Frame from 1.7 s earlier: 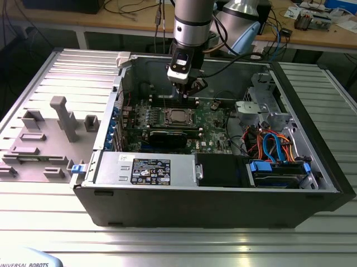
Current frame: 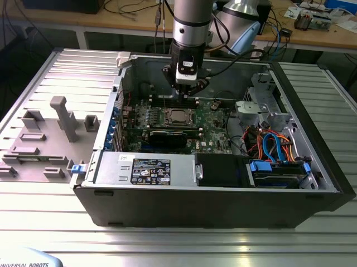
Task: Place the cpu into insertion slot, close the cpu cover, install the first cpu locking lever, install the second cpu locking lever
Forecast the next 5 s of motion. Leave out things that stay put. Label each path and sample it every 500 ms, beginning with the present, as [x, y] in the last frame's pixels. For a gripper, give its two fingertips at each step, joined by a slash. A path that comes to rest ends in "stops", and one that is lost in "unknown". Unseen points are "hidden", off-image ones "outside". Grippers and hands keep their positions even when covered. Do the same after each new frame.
gripper: [182, 103]/[182, 103] [181, 103]/[181, 103] [172, 103]/[172, 103] [171, 103]/[171, 103] [171, 104]/[171, 104] [171, 104]/[171, 104] [171, 104]/[171, 104] [169, 104]/[168, 104] [167, 105]/[167, 105] [163, 104]/[163, 104] [159, 104]/[159, 104]

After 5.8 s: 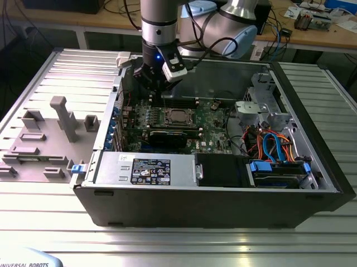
thin metal cpu locking lever: [165, 101] [165, 101] [166, 101] [167, 101] [173, 103] [176, 104] stops
gripper: [158, 102]/[158, 102] [159, 96]/[159, 96] [162, 96]/[162, 96] [165, 96]/[165, 96] [170, 97]/[169, 97] [170, 96]/[170, 96] [171, 97]/[171, 97] [173, 99]/[173, 99] [174, 101]/[174, 101] [175, 101]/[175, 101] [178, 102]/[178, 102]

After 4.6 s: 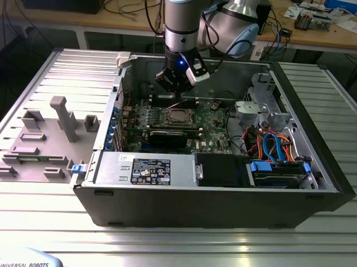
gripper: [176, 101]/[176, 101] [178, 102]/[178, 102] [180, 102]/[180, 102] [181, 102]/[180, 102] [182, 103]/[182, 103] [183, 104]/[183, 104] [183, 105]/[183, 105] stops

